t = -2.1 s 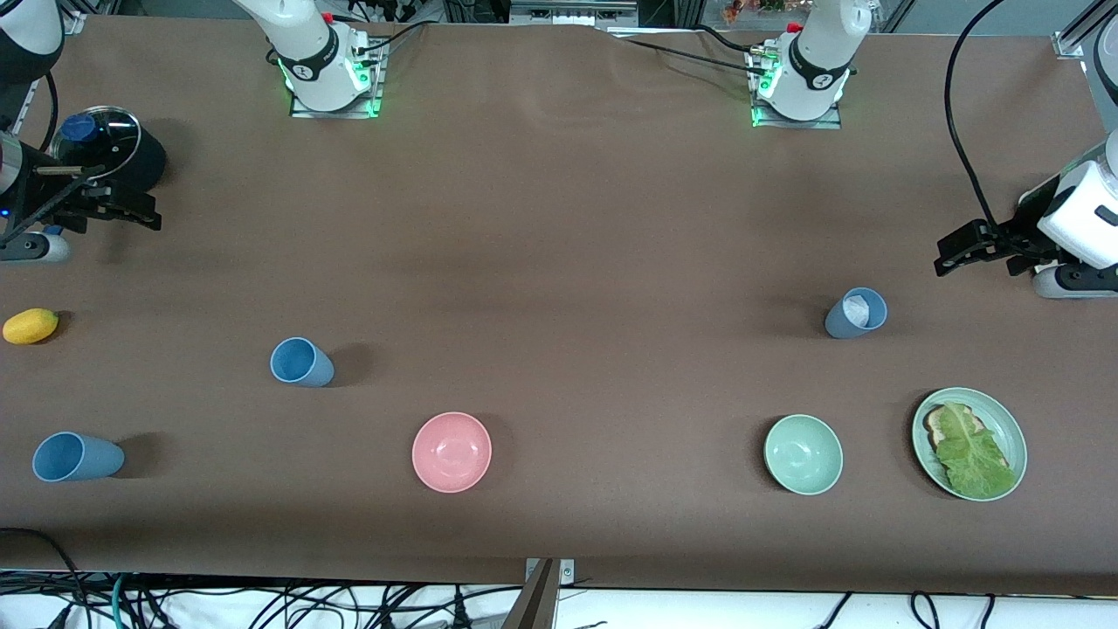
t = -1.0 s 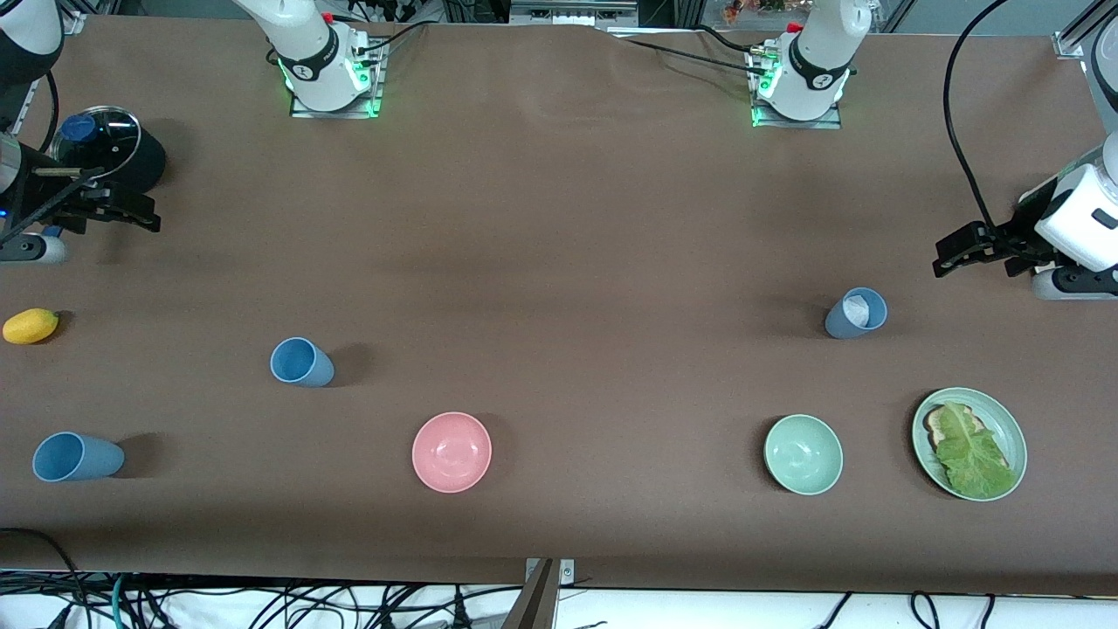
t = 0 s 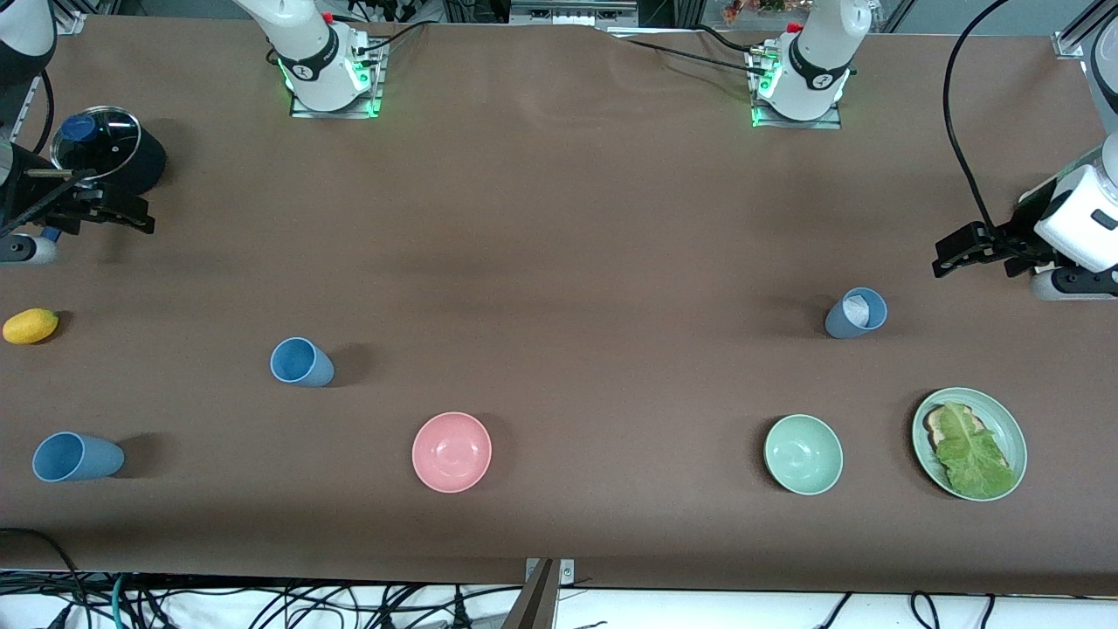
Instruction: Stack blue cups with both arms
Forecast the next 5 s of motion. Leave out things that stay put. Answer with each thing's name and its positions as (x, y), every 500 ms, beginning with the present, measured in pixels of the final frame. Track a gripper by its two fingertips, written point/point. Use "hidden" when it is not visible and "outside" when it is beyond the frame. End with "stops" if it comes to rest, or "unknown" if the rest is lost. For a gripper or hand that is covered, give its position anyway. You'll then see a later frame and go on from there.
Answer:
robot's left gripper: (938, 270)/(1005, 269) (938, 270)/(1004, 269) (936, 271)/(1002, 271) (936, 271)/(1002, 271) (935, 272)/(1001, 272) (929, 292)/(986, 288) (922, 297)/(979, 293) (890, 314)/(940, 310) (886, 302)/(934, 300) (867, 297)/(913, 296) (867, 298)/(891, 298)
robot's right gripper: (81, 228)/(149, 227) (81, 228)/(149, 227) (80, 228)/(148, 228) (83, 239)/(150, 239) (116, 277)/(179, 277) (155, 296)/(215, 292) (156, 298)/(216, 295) (153, 301)/(214, 298) (184, 342)/(240, 338) (222, 361)/(274, 358) (238, 369)/(283, 366)

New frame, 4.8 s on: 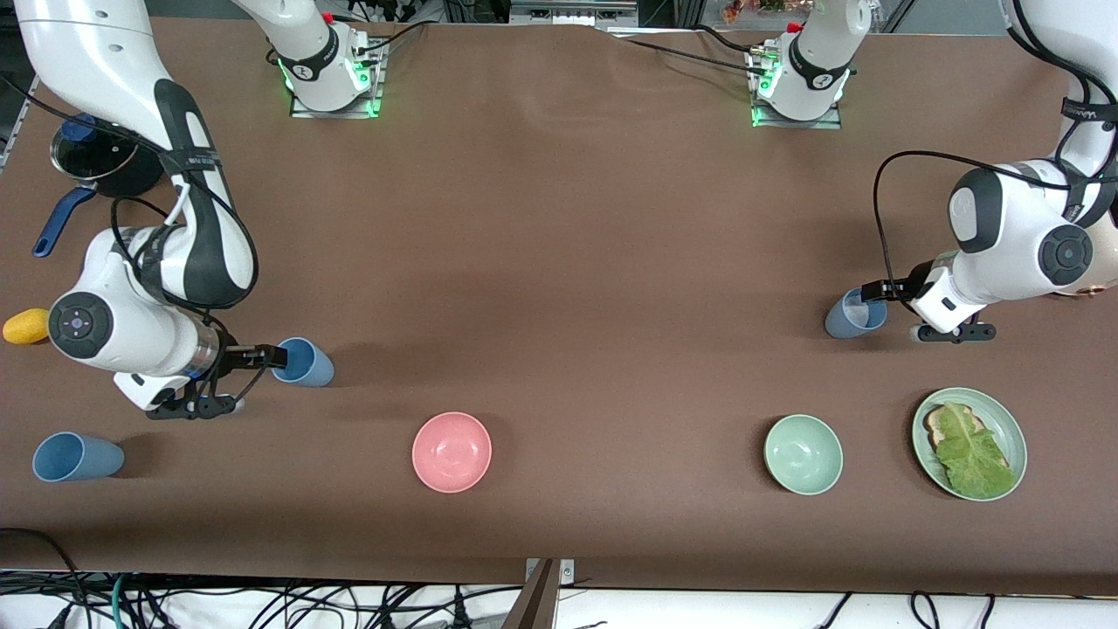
blue cup: (302, 362) (302, 362) (302, 362) (298, 358) (279, 339) (294, 311) (388, 288) (509, 274) (589, 295) (606, 296) (606, 299)
blue cup with white inside: (856, 313) (839, 316) (781, 320) (678, 317) (609, 313) stops
robot's left gripper: (864, 296)/(904, 296) (869, 303)/(875, 303) (817, 319)/(817, 319) (679, 301)/(679, 300) (621, 301)/(623, 300) (624, 321)/(656, 305) (736, 329)/(786, 316) (872, 320)/(919, 313) (948, 310)/(1007, 305) (948, 280)/(1016, 281) (965, 230)/(1036, 231)
robot's right gripper: (230, 367)/(280, 363) (248, 368)/(282, 365) (268, 366)/(278, 366) (274, 363)/(276, 363) (249, 340)/(252, 340) (258, 312)/(261, 311) (361, 286)/(364, 286) (483, 263)/(485, 264) (570, 280)/(572, 281) (588, 281)/(589, 282) (585, 284)/(587, 285)

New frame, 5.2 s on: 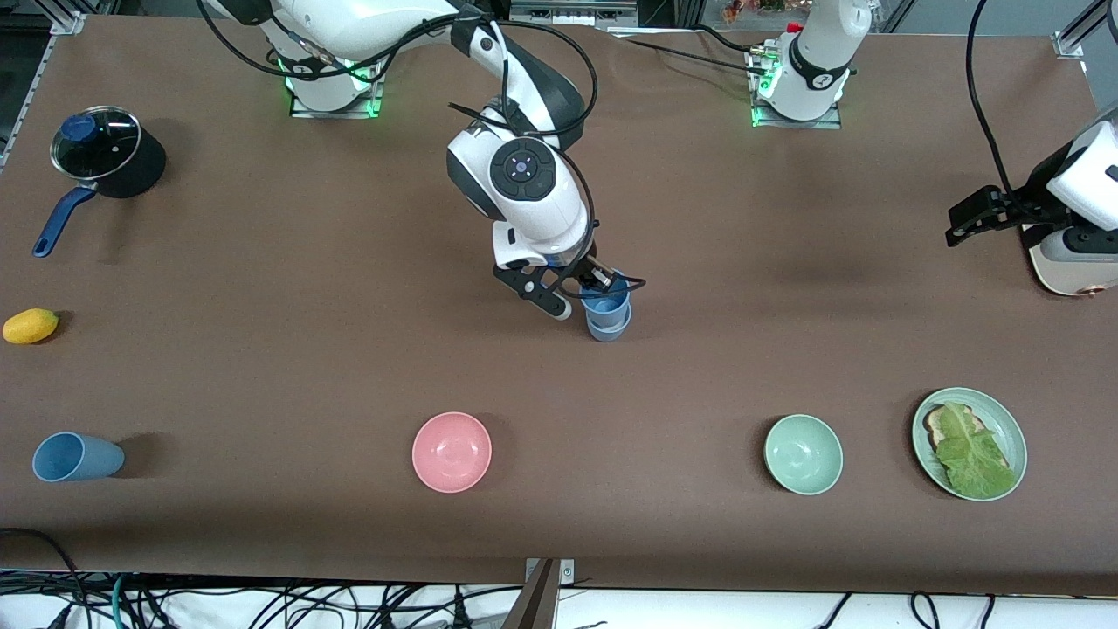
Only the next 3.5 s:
robot's right gripper: (586, 283)/(588, 284) (574, 278)/(597, 293) (508, 293)/(554, 316) (333, 300)/(393, 306) (195, 242)/(261, 245) (143, 203)/(209, 208) (133, 198)/(199, 203) (128, 202)/(195, 207)

